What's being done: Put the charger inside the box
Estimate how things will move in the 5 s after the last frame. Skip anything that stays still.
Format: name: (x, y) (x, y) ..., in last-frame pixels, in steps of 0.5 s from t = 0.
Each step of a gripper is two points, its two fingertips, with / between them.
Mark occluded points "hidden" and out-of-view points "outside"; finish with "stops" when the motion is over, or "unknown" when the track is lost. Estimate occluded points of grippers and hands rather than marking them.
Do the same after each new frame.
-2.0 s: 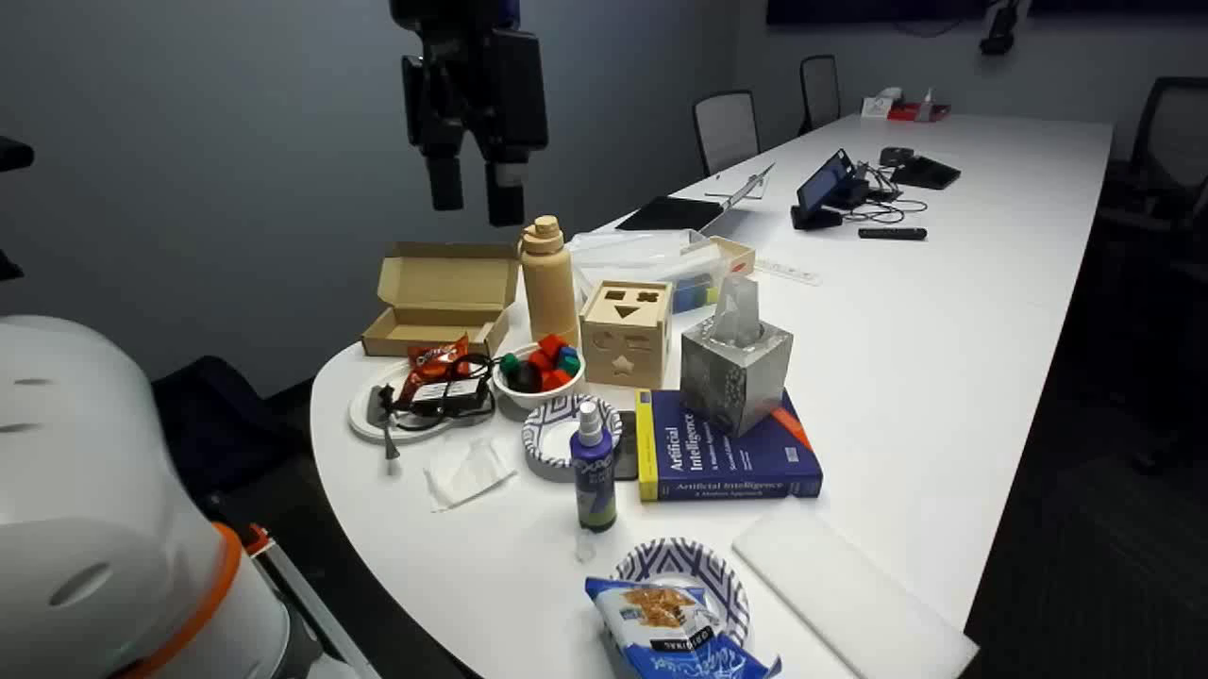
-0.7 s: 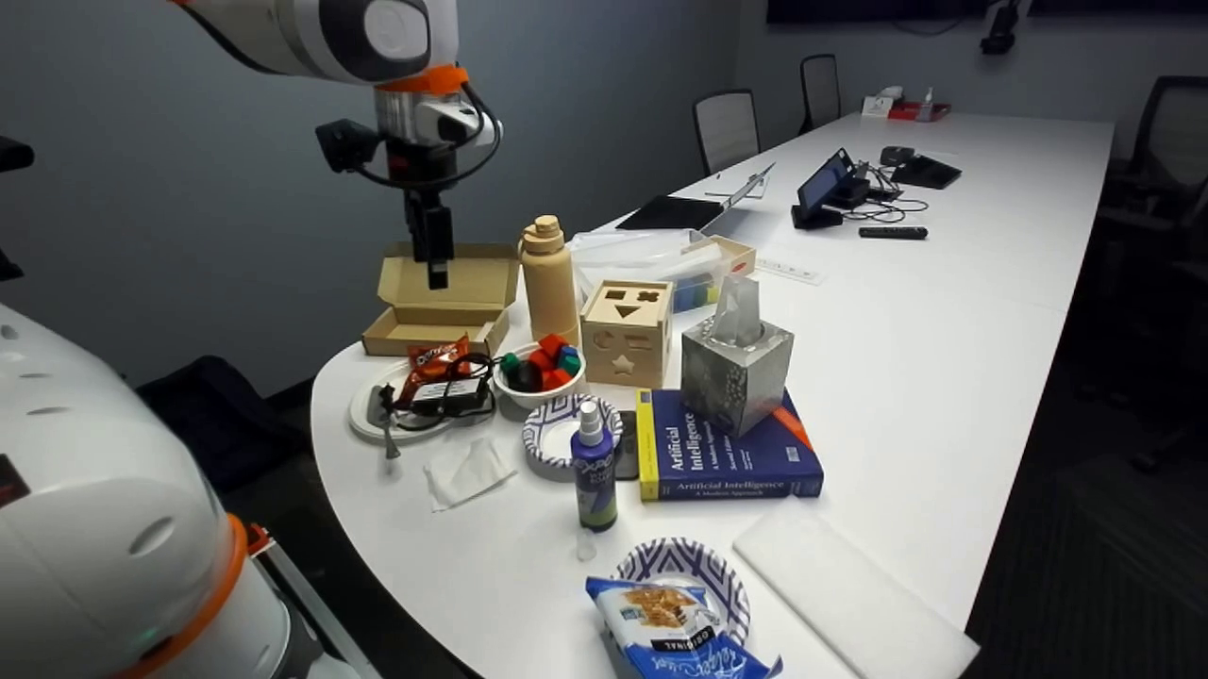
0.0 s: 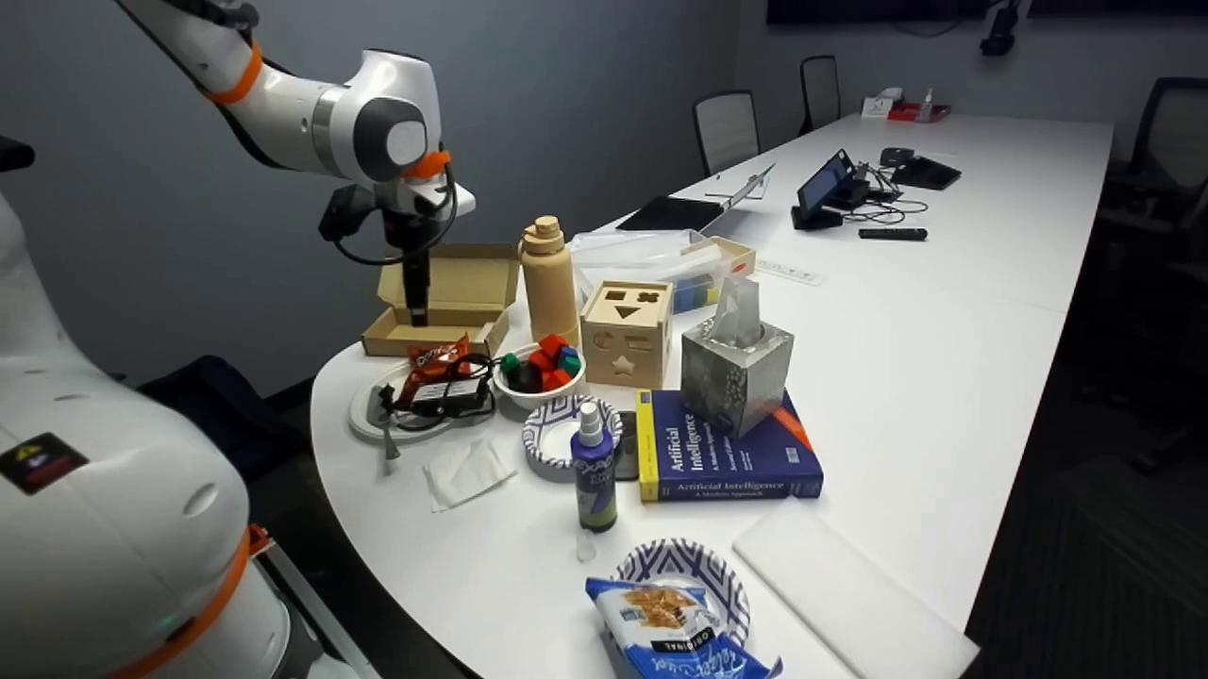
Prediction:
black charger with cable: (442, 396) (442, 396) (442, 396) (442, 396) (442, 396) (442, 396) (442, 396) (441, 388) (437, 359) (431, 337) (424, 314)
red Doritos bag: (434, 370) (434, 370) (434, 370) (434, 370) (433, 371) (432, 372) (432, 372) (432, 372) (427, 375) (418, 374) (409, 373)
gripper: (423, 326)/(423, 298) (438, 360)/(446, 333) (440, 386)/(451, 358) (441, 405)/(453, 376) (446, 411)/(454, 382) (448, 414)/(454, 386) (446, 415)/(451, 395) (447, 409)/(452, 389) (441, 368)/(443, 347) (415, 318)/(411, 298) (414, 280)/(405, 263)

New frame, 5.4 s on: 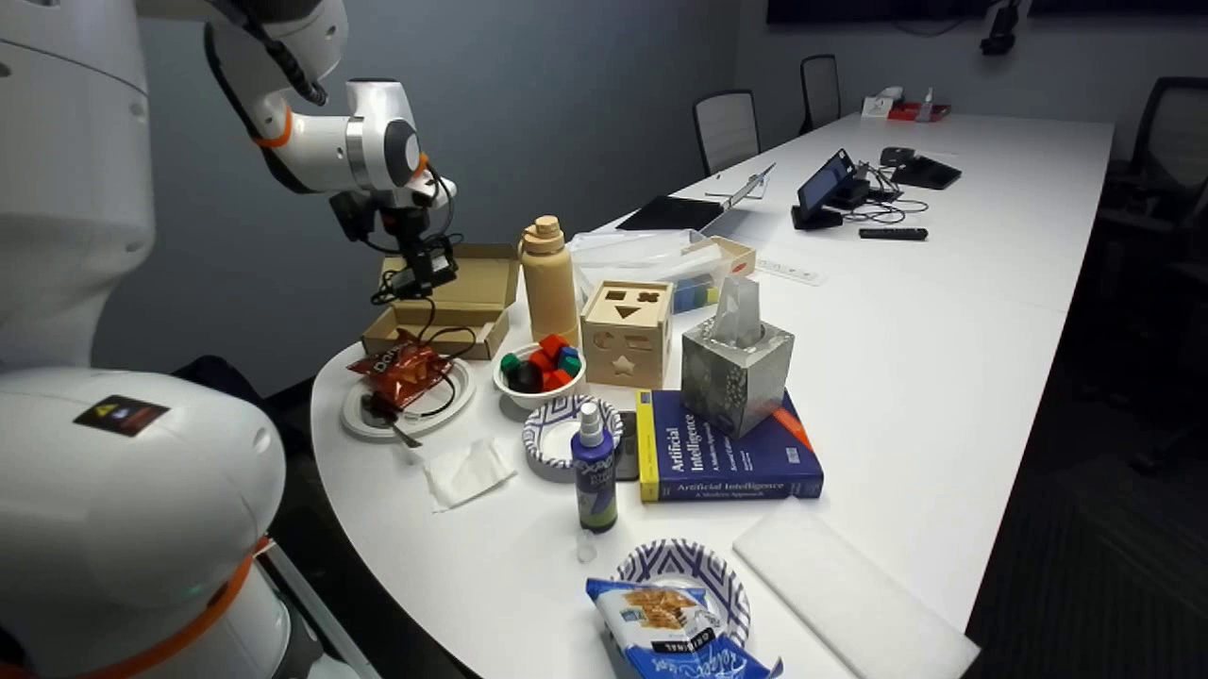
black charger with cable: (419, 296) (419, 306) (419, 316) (421, 326) (422, 335) stops
gripper: (428, 294)/(418, 279) (428, 313)/(419, 299) (417, 321)/(414, 306) (419, 327)/(420, 313) (422, 344)/(426, 329) (421, 344)/(427, 329) (423, 336)/(432, 314) (422, 315)/(431, 292) (424, 313)/(428, 296) (447, 334)/(445, 322) (455, 356)/(450, 348)

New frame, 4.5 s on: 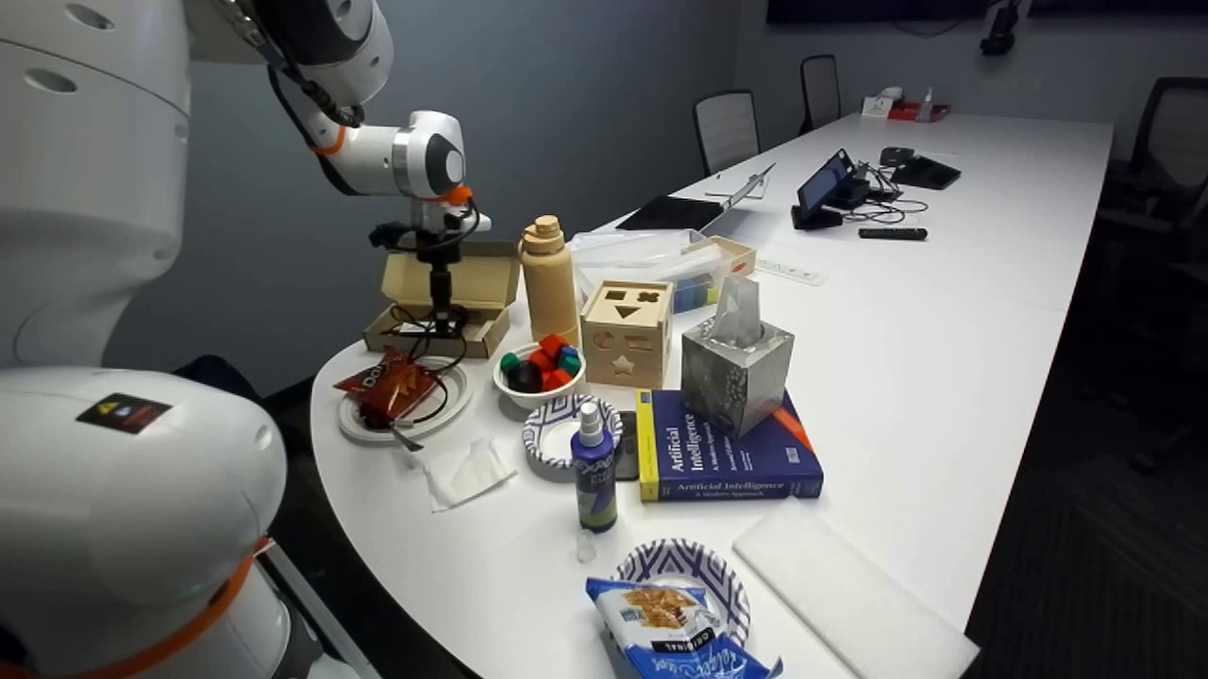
metal fork: (402, 434) (402, 434) (402, 434) (402, 434) (406, 432) (422, 421) (434, 414) stops
gripper: (445, 331)/(444, 319) (455, 355)/(450, 347) (454, 354)/(453, 353) (451, 341)/(451, 340) (432, 299)/(432, 298) (434, 267)/(434, 267) (440, 264)/(439, 263) (455, 288)/(453, 287) (452, 306)/(446, 302) (457, 297)/(439, 285) (464, 289)/(448, 280)

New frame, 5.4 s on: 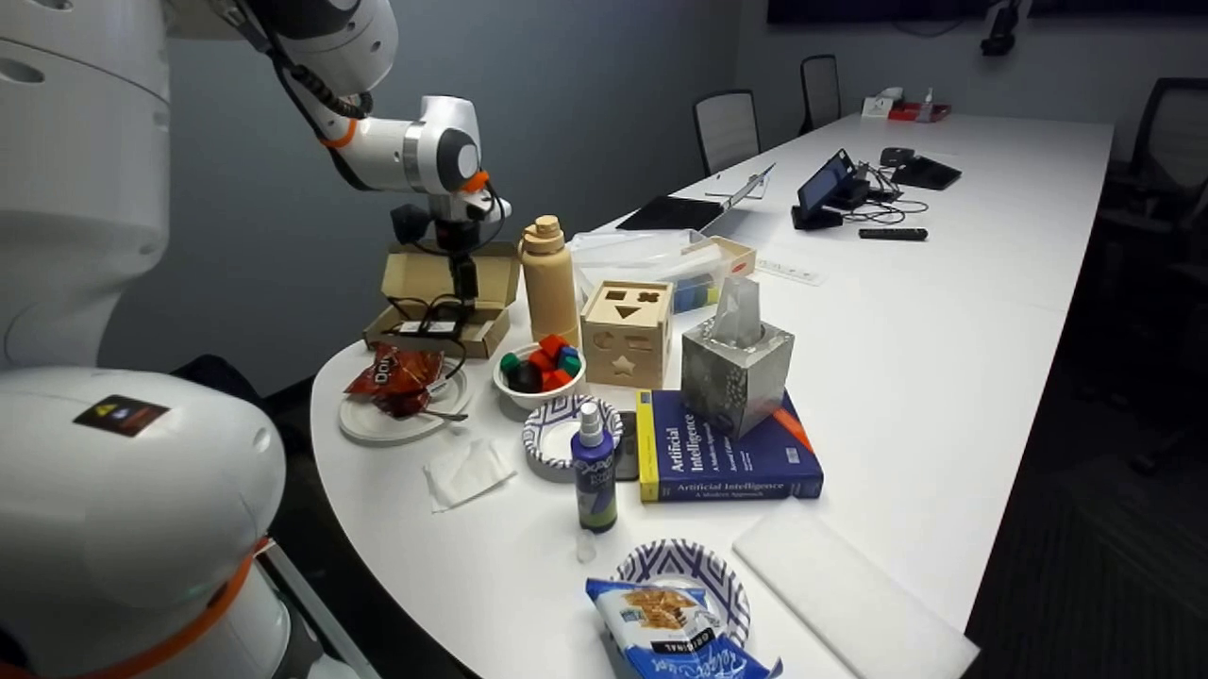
gripper: (471, 316)/(462, 298) (450, 363)/(452, 337) (415, 388)/(419, 357) (426, 394)/(425, 362) (432, 401)/(426, 369) (431, 402)/(428, 386) (433, 393)/(432, 391) (429, 357)/(428, 356) (415, 315)/(415, 313) (435, 322)/(435, 320) (456, 327)/(456, 326)

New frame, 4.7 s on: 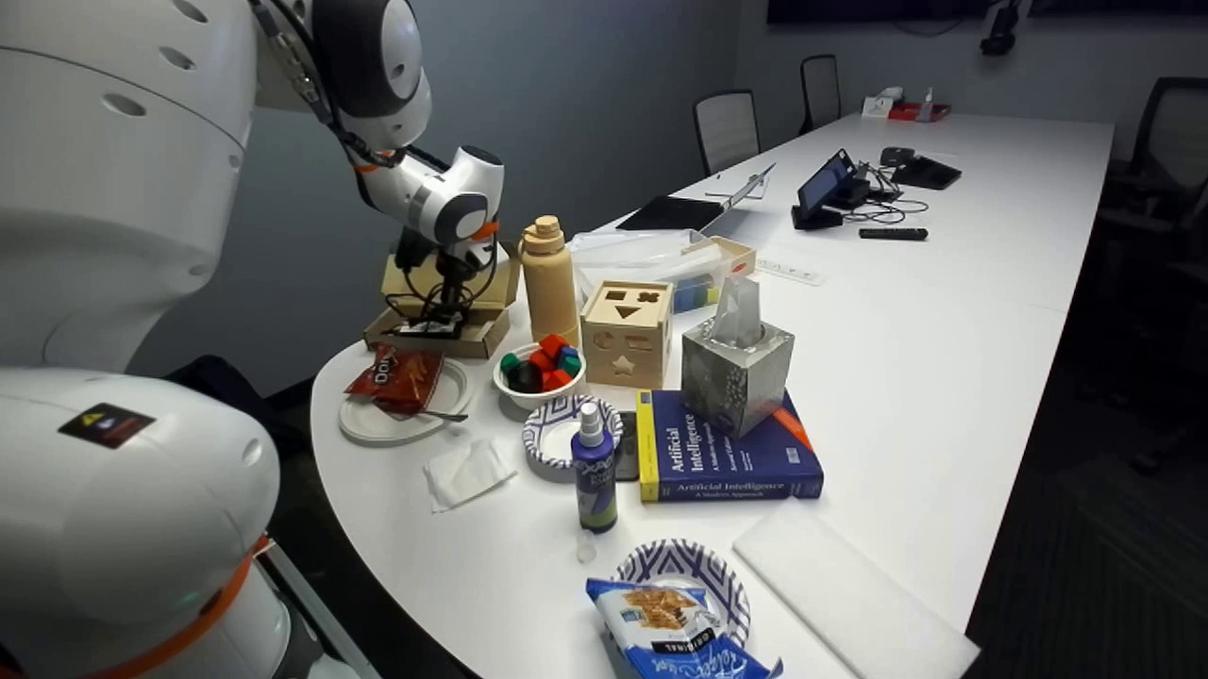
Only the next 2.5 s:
gripper: (445, 323)/(445, 322) (462, 332)/(462, 330) (468, 342)/(469, 337) (450, 328)/(453, 312) (439, 291)/(444, 274) unknown

